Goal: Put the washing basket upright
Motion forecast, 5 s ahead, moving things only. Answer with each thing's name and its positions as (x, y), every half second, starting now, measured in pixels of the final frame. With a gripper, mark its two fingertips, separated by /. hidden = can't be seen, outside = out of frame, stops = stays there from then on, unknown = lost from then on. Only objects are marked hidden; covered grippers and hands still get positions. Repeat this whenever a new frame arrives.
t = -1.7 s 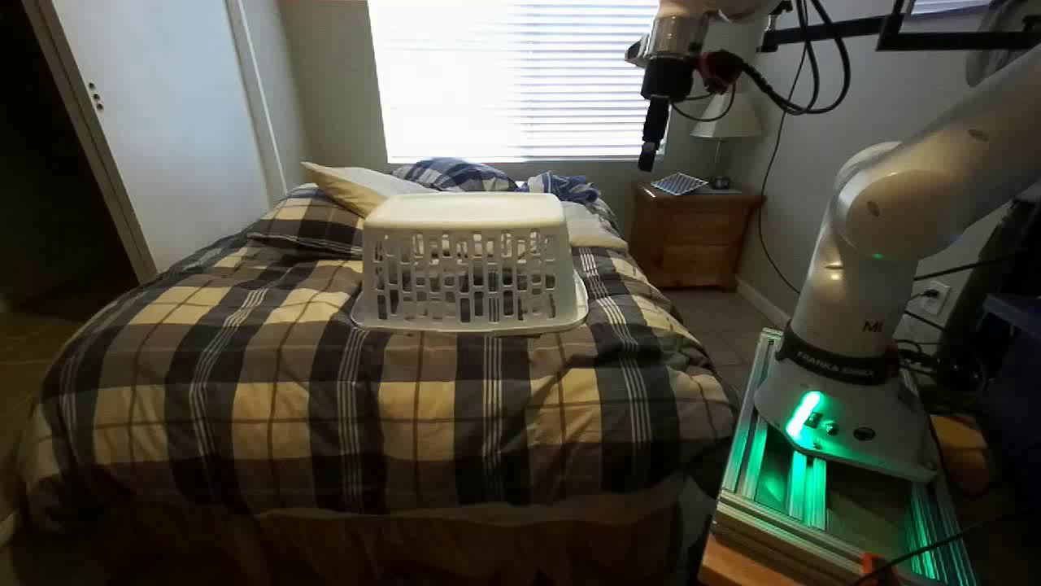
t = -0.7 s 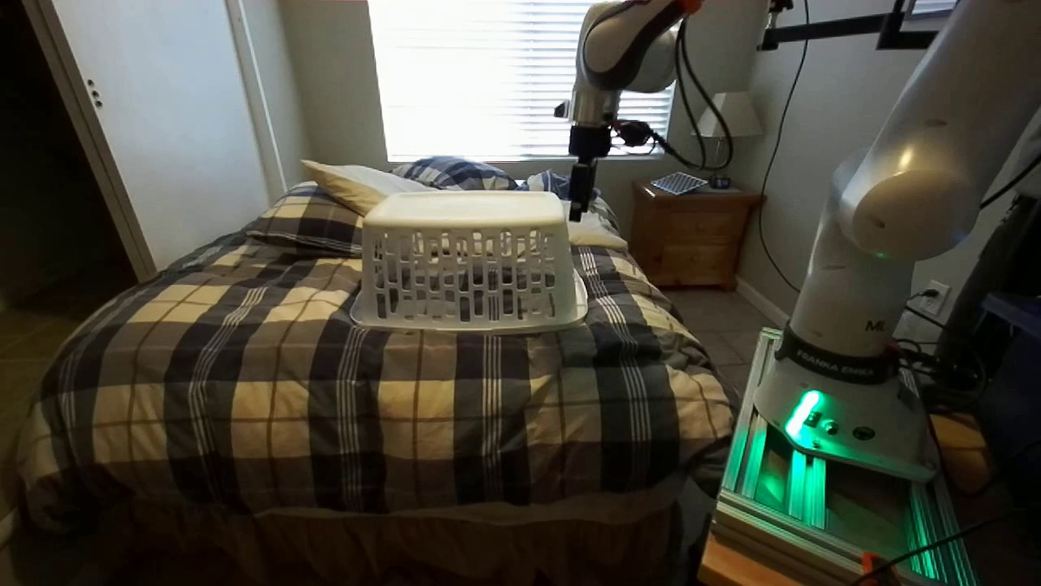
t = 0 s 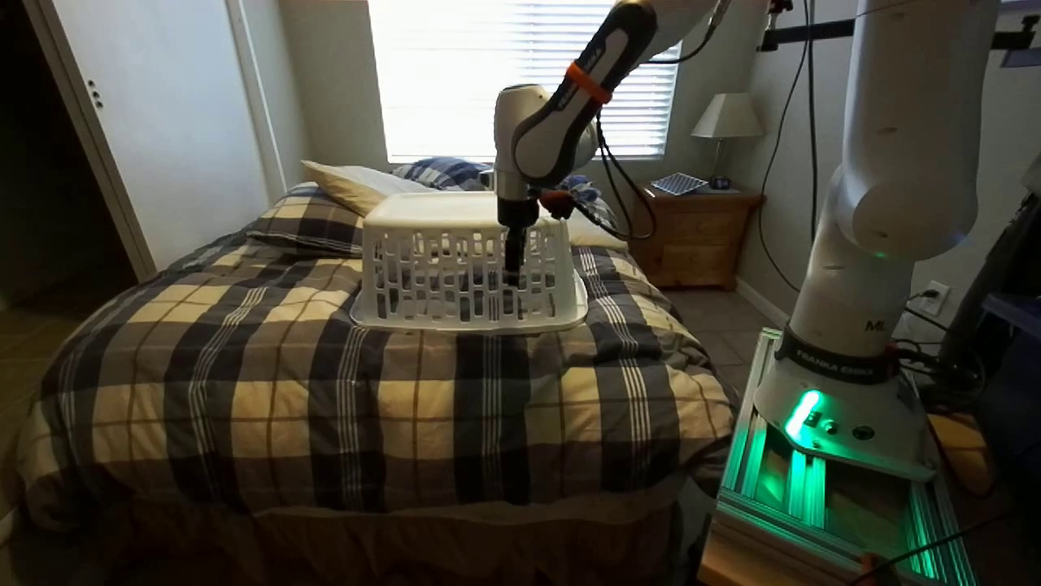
gripper: (520, 264)/(515, 284) (493, 282)/(490, 310) (480, 288)/(478, 319) (480, 288)/(478, 319) (484, 288)/(482, 321) (484, 295)/(480, 329) (485, 305)/(483, 339) (487, 301)/(486, 336) (491, 292)/(491, 326) (495, 301)/(494, 317) (496, 298)/(496, 318)

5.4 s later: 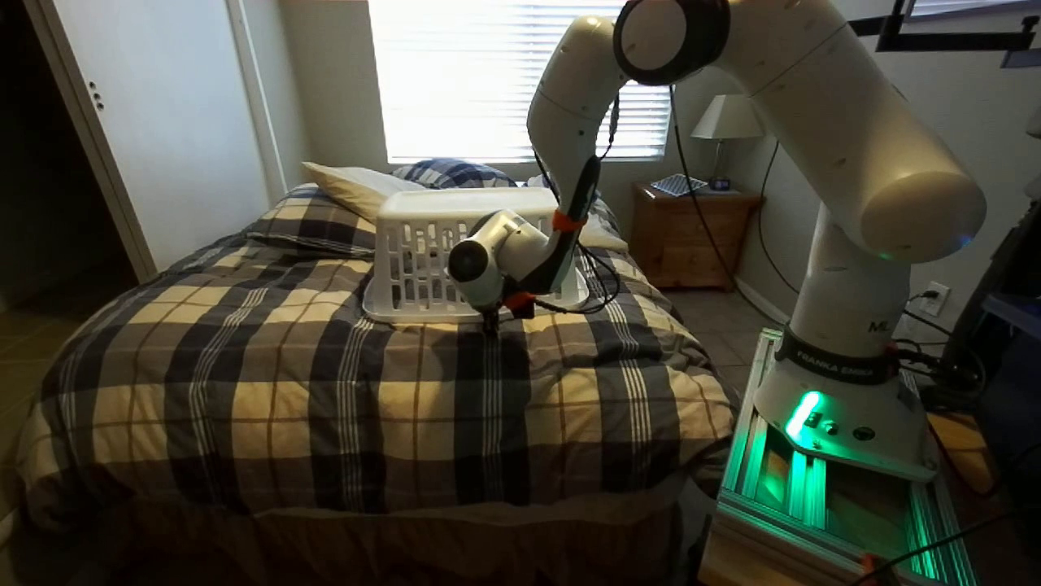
white plastic laundry basket: (477, 256) (477, 256) (475, 256) (473, 256) (465, 246) (466, 216) (475, 203) (476, 205) (481, 218) (487, 232) (492, 244)
gripper: (494, 294)/(494, 326) (491, 301)/(494, 332) (490, 305)/(495, 329) (490, 307)/(494, 325) (479, 289)/(481, 308) (470, 249)/(468, 268) (472, 198)/(465, 214) (475, 184)/(468, 198) (484, 165)/(478, 179) (507, 138)/(500, 152) (534, 138)/(527, 152)

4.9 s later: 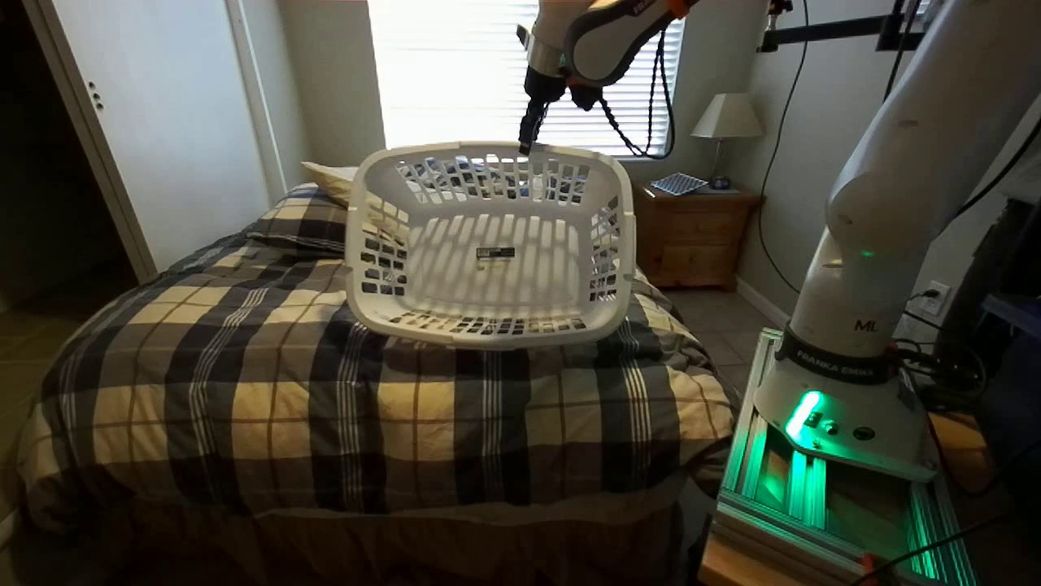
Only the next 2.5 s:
gripper: (531, 138)/(524, 151) (561, 121)/(554, 150) (571, 116)/(569, 150) (555, 113)/(549, 148) (529, 97)/(512, 128) (536, 93)/(506, 111)

